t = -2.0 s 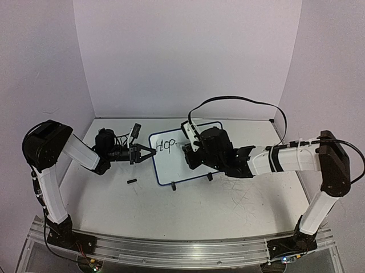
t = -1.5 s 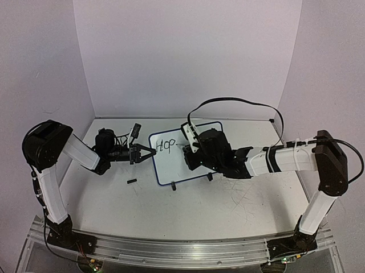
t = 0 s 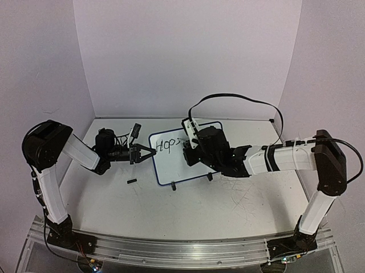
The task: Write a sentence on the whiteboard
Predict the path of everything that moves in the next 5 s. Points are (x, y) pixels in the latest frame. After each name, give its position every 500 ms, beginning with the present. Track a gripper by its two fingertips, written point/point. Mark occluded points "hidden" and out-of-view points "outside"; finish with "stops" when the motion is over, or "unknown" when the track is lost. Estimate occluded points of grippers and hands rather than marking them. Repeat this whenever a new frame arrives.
marker pen: (188, 145) (187, 146) (187, 148) (188, 151) (191, 151) (194, 147) (196, 145) (195, 147) (197, 146) (198, 143) (198, 143)
right gripper: (184, 144)/(186, 141) (182, 146)/(185, 143) (182, 148)/(185, 145) (183, 151)/(186, 147) (186, 151)/(189, 147) (190, 147)/(192, 143) (192, 144)/(194, 141) (190, 147)/(193, 143) (192, 145)/(194, 142) (193, 143)/(196, 139) (194, 142)/(196, 139)

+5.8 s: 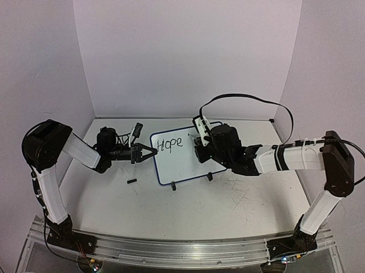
marker pen: (199, 142) (198, 146) (201, 149) (202, 142) (202, 141) (202, 140) (202, 142) (202, 145) (201, 148) (206, 141) (207, 141)
right gripper: (194, 141)/(196, 138) (193, 146)/(195, 142) (196, 148)/(198, 145) (197, 142)/(200, 138) (197, 140)/(199, 137) (197, 140)/(199, 136) (197, 141)/(199, 138) (196, 145)/(199, 141) (196, 148)/(198, 144) (201, 141)/(203, 138) (202, 141)/(204, 137)

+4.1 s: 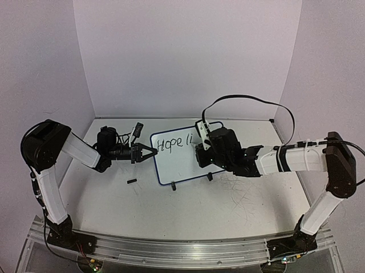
marker pen: (201, 148) (208, 139) (206, 142) (206, 142) (204, 143) (204, 146) (206, 145) (207, 142) (207, 141) (207, 150) (203, 152)
right gripper: (196, 148)/(198, 144) (202, 139)/(205, 135) (201, 142)/(204, 138) (200, 142)/(203, 138) (199, 143)/(201, 140) (199, 146)/(202, 143) (201, 145)/(203, 142) (202, 142)/(204, 138) (202, 140)/(204, 137) (202, 150)/(204, 147) (198, 152)/(200, 149)

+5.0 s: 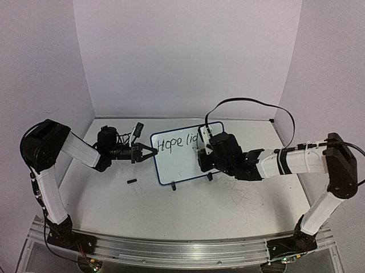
marker pen: (203, 152) (215, 139) (212, 144) (213, 143) (212, 142) (211, 138) (211, 138) (211, 140) (211, 144) (211, 145) (212, 142)
right gripper: (198, 152)/(200, 149) (210, 139)/(213, 135) (207, 143)/(209, 140) (208, 143)/(210, 139) (207, 142)/(209, 138) (206, 137)/(209, 134) (206, 137)/(208, 134) (206, 140)/(208, 137) (206, 144)/(208, 140) (206, 144)/(208, 141) (207, 141)/(209, 138)

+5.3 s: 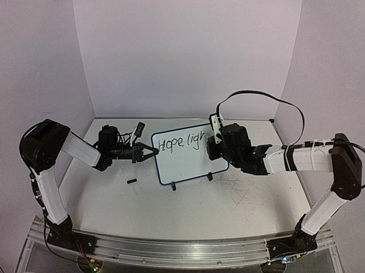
marker pen: (213, 140) (213, 141) (215, 143) (219, 138) (216, 137) (216, 135) (216, 138) (217, 141) (219, 140) (221, 136) (225, 133)
right gripper: (208, 140)/(210, 136) (208, 140)/(210, 137) (210, 142)/(212, 139) (214, 138)/(216, 134) (211, 136)/(213, 133) (211, 135)/(213, 132) (211, 137)/(213, 135) (212, 141)/(215, 137) (214, 140)/(216, 136) (216, 136)/(219, 133) (220, 133)/(222, 129)

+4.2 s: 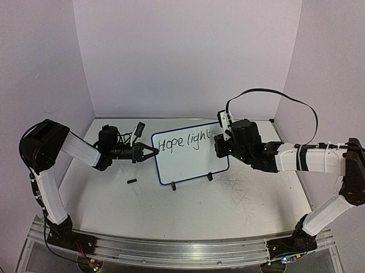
marker pen: (220, 138) (223, 135) (226, 132) (225, 135) (221, 140) (217, 143) (224, 137) (227, 137) (226, 136) (225, 137) (223, 138)
right gripper: (214, 138)/(217, 134) (218, 135)/(220, 131) (221, 131)/(224, 128) (221, 134)/(223, 131) (216, 140)/(218, 136) (212, 142)/(215, 139) (220, 136)/(222, 133) (222, 136)/(225, 134) (221, 136)/(223, 133) (220, 137)/(222, 134) (218, 137)/(221, 135)

